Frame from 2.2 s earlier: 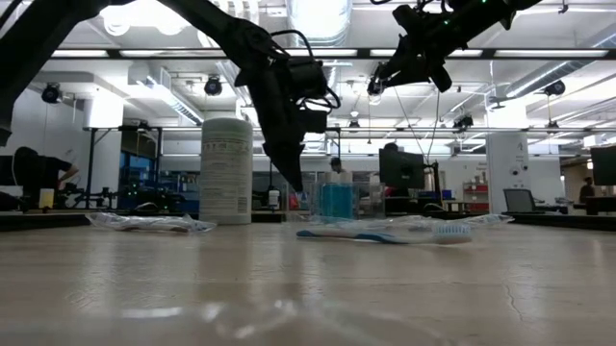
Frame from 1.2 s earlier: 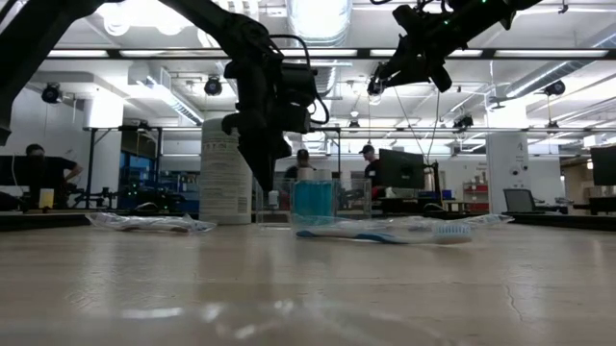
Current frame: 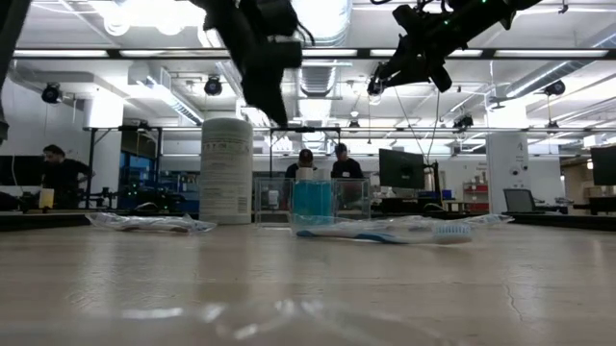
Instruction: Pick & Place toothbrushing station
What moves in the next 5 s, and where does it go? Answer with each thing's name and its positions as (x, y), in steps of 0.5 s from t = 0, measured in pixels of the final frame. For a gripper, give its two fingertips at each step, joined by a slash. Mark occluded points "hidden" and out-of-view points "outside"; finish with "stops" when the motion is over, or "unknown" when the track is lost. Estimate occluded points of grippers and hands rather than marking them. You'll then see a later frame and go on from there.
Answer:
robot's left gripper: (284, 126)/(285, 121) (307, 90)/(310, 84) (282, 101)/(286, 93) (227, 123)/(242, 112) (191, 142)/(215, 132) (114, 144)/(145, 142) (119, 188)/(150, 184) (104, 208)/(133, 203) (91, 217)/(118, 210) (88, 235)/(115, 226) (102, 232)/(107, 230)

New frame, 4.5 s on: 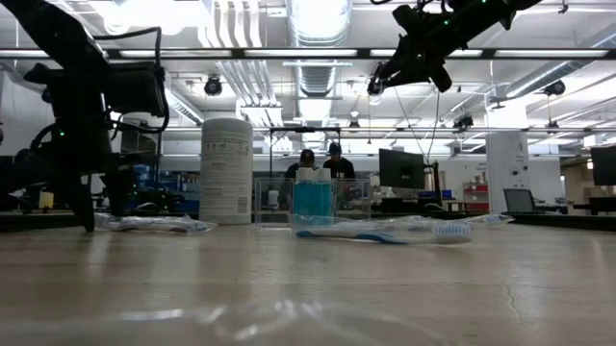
wrapped red and white toothbrush: (142, 223) (142, 219) (141, 224) (152, 193) (191, 131) (223, 118) (250, 111) (258, 125) (265, 139) (264, 159) (261, 171)
robot's left gripper: (88, 235)/(115, 226) (102, 232)/(107, 230) (121, 224)/(122, 224) (138, 183)/(139, 183) (197, 107)/(197, 107) (243, 82)/(243, 82) (268, 81)/(268, 81) (282, 96)/(282, 96) (278, 113)/(278, 113) (268, 126)/(268, 126) (261, 140)/(261, 140)

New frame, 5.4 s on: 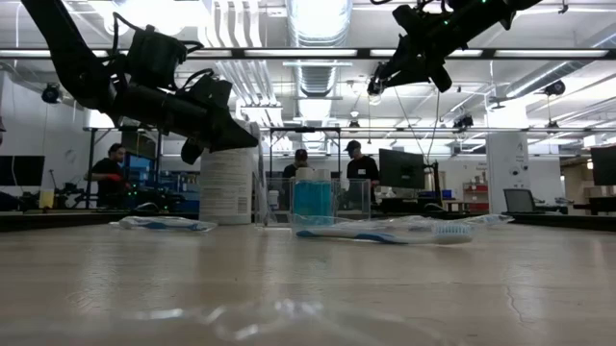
robot's left gripper: (257, 145)/(258, 144) (256, 147)/(257, 146) (254, 142)/(260, 134) (251, 111)/(256, 101) (239, 125)/(245, 112) (241, 111)/(248, 101) (259, 114)/(267, 106) (298, 129)/(306, 123) (321, 166)/(330, 160) (341, 192)/(350, 187) (339, 204)/(350, 199)

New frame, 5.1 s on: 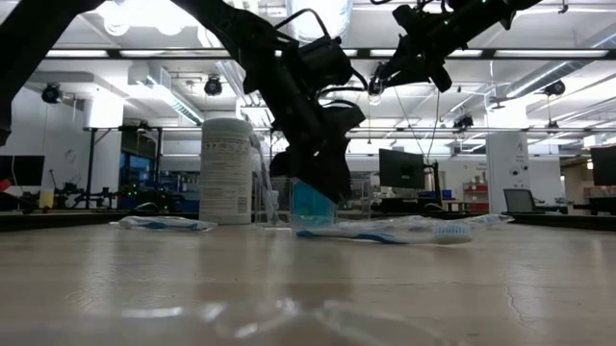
wrapped purple and white toothbrush: (387, 225) (387, 225) (387, 225) (387, 225) (387, 225) (387, 225) (387, 225) (384, 224) (382, 224) (369, 224) (354, 223)
robot's left gripper: (338, 205)/(348, 200) (339, 177)/(348, 175) (321, 153)/(334, 147) (327, 148)/(346, 136) (343, 177)/(371, 163) (341, 199)/(370, 187) (343, 209)/(372, 201) (342, 232)/(371, 224) (349, 232)/(370, 227) (354, 232)/(355, 232) (339, 231)/(339, 231)

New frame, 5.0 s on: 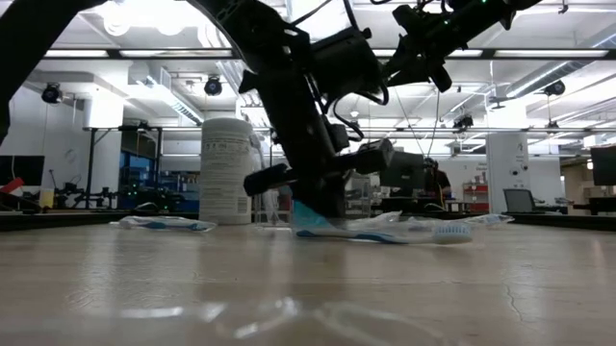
wrapped purple and white toothbrush: (354, 223) (304, 222) (265, 220) (242, 219) (224, 219) (225, 228) stops
robot's left gripper: (339, 231)/(339, 231) (277, 229)/(278, 229) (212, 200)/(212, 200) (191, 195)/(191, 195) (160, 208)/(160, 208) (156, 205)/(158, 204) (223, 160)/(232, 154) (260, 139)/(277, 129) (276, 171)/(286, 166) (290, 198)/(302, 197) (288, 220)/(300, 221)

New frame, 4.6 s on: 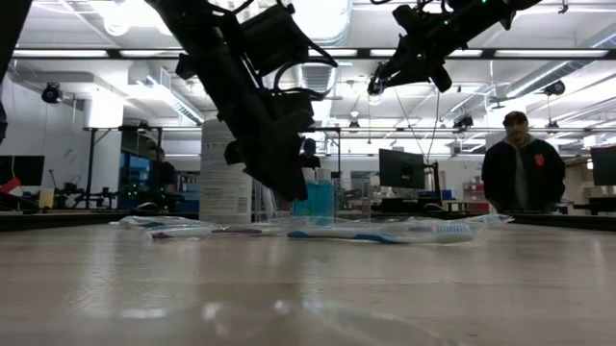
wrapped purple and white toothbrush: (225, 230) (225, 230) (225, 230) (241, 186) (258, 138) (276, 126) (295, 114) (290, 111) (282, 116) (287, 132) (288, 146)
robot's left gripper: (291, 199)/(304, 198) (289, 221)/(301, 222) (290, 226)/(296, 226) (300, 208)/(300, 208) (306, 123)/(307, 123) (326, 94)/(326, 94) (331, 78)/(331, 78) (308, 72)/(308, 72) (297, 75)/(297, 75) (304, 88)/(304, 87) (299, 107)/(299, 107)

